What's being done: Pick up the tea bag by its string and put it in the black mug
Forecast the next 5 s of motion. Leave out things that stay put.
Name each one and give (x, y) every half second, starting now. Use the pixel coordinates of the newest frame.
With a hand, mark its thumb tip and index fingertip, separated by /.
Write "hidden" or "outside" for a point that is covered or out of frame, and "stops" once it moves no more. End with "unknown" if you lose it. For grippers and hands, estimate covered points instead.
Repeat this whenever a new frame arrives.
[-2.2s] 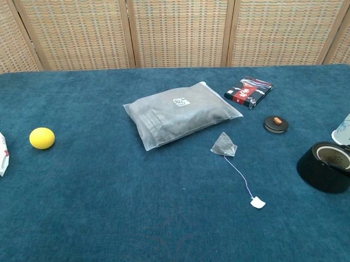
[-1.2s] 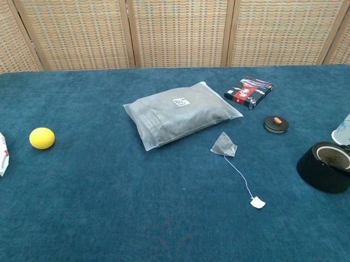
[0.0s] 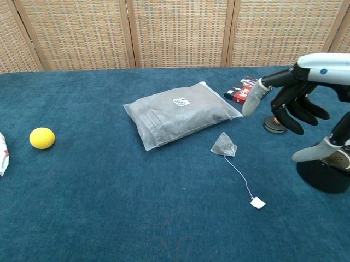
five-fingered robot hand: (294, 158)/(246, 114) (265, 169)/(232, 141) (257, 185)/(234, 167) (260, 192)/(242, 180) (263, 200)/(246, 189) (267, 207)/(250, 197) (269, 210)/(252, 201) (268, 212)/(253, 203) (265, 209)/(254, 203) (261, 204)/(255, 203) (260, 192)/(256, 194)

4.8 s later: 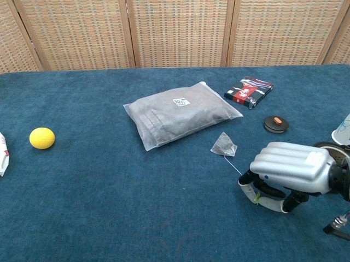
pyramid tea bag with string and tag: (225, 146) (225, 146) (238, 152) (271, 166) (269, 132) (310, 140) (321, 134) (326, 143) (318, 137) (328, 143) (336, 153)
five-fingered robot hand: (260, 200)/(255, 202) (260, 181)/(256, 183) (273, 132)/(269, 135) (293, 92)/(287, 95) (325, 71)/(319, 77) (349, 56)/(346, 59) outside outside outside outside outside

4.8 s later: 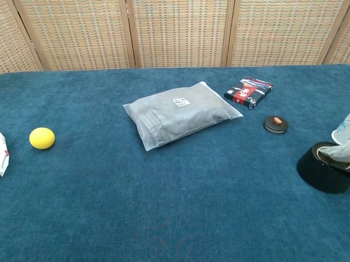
pyramid tea bag with string and tag: (337, 152) (336, 153) (336, 153) (336, 153) (336, 153) (336, 153) (336, 153) (336, 154) (335, 157) stops
five-fingered robot hand: outside outside outside outside outside (349, 136)/(338, 106) (349, 159)/(320, 130) (349, 172)/(331, 145) (349, 180)/(333, 156) (349, 183)/(330, 160) (349, 172)/(324, 146)

